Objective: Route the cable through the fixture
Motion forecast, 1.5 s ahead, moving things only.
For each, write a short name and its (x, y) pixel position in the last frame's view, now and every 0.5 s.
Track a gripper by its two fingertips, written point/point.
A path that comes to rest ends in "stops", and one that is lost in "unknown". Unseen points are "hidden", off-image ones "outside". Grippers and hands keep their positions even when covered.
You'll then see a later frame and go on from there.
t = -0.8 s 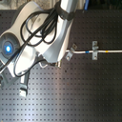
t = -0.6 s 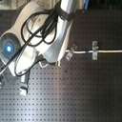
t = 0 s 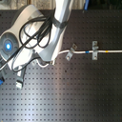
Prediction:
robot's right gripper: (34, 53)/(35, 53) (35, 52)/(36, 52) (35, 52)/(36, 51) (32, 50)/(33, 50)

